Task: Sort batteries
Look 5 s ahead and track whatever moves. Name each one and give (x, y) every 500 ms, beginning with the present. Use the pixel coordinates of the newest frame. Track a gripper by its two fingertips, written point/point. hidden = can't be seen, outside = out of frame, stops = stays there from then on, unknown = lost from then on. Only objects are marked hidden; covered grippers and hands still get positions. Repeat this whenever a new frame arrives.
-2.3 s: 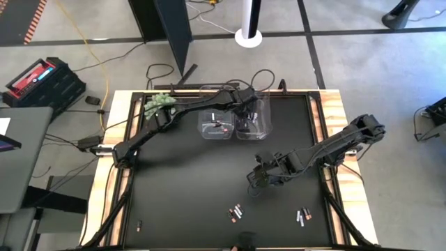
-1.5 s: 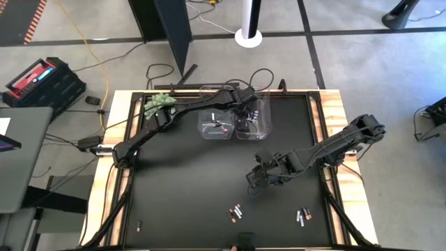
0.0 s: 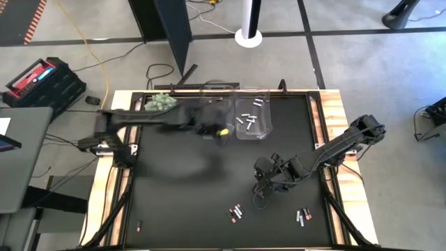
left gripper: (226, 141)/(229, 135) (193, 174)/(198, 170) (160, 208)/(167, 205) (159, 207)/(166, 204) (155, 209)/(162, 208) (143, 218)/(150, 220) (138, 222)/(146, 224) (136, 224)/(144, 226) stops

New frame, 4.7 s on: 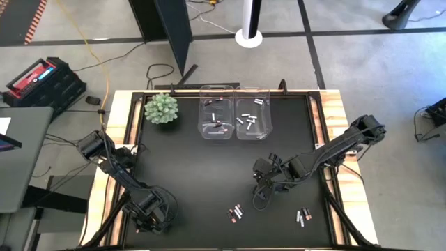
black and copper battery: (139, 227) (139, 227) (151, 217) hidden hidden hidden hidden (217, 122) (217, 123) (220, 118) (221, 119)
left gripper: (137, 226)/(141, 227) (137, 225)/(142, 227) (148, 215)/(153, 217) (169, 198)/(173, 198) (189, 180)/(193, 179) (209, 149)/(213, 146) (216, 124)/(218, 120) (216, 124)/(219, 120) (217, 125)/(220, 120) (214, 109)/(220, 104) (210, 119)/(210, 113)
right gripper: (254, 190)/(259, 186) (254, 190)/(259, 186) (254, 190)/(259, 186) (255, 191)/(259, 187) (255, 192)/(259, 187) (253, 189)/(257, 185) (249, 182)/(253, 178) (246, 177)/(250, 173) stops

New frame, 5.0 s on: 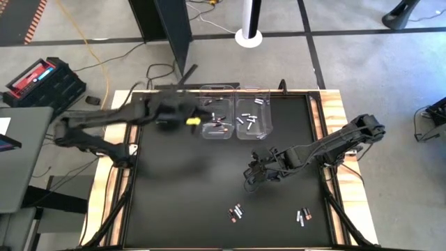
left gripper: (210, 119)/(210, 113) (202, 143)/(202, 137) (194, 167)/(194, 161) (193, 174)/(193, 169) (191, 179)/(192, 174) stops
right gripper: (245, 176)/(249, 172) (248, 182)/(252, 177) (251, 188)/(255, 183) (241, 202)/(245, 198) (239, 206)/(243, 202) (243, 214)/(247, 210) (243, 214)/(247, 210) (241, 213)/(246, 209) (240, 212)/(244, 208) stops

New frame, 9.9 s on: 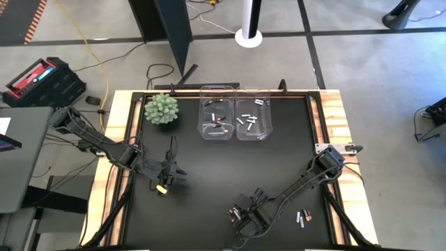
black and copper battery: (240, 208) hidden hidden hidden hidden hidden (222, 128) stops
right gripper: (238, 210)/(242, 207) (237, 208)/(241, 205) (236, 206)/(240, 203) (235, 204)/(239, 202) (220, 173)/(223, 170) (216, 141)/(218, 137) (220, 129)/(222, 125) (220, 130)/(224, 126) (220, 130)/(224, 125) (217, 123)/(222, 118) (225, 135)/(229, 131)

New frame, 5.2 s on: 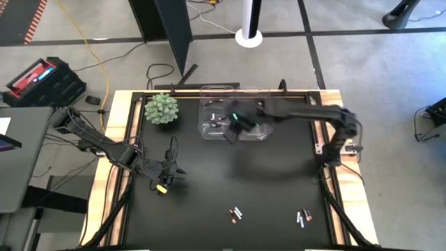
right gripper: (229, 142)/(233, 138) (248, 190)/(252, 185) (246, 219)/(250, 214) (238, 214)/(243, 210) (237, 213)/(241, 209) (237, 213)/(240, 210) (237, 211)/(240, 209) (235, 204)/(239, 201) (235, 185)/(238, 182) (244, 148)/(247, 145) (248, 130)/(251, 128)

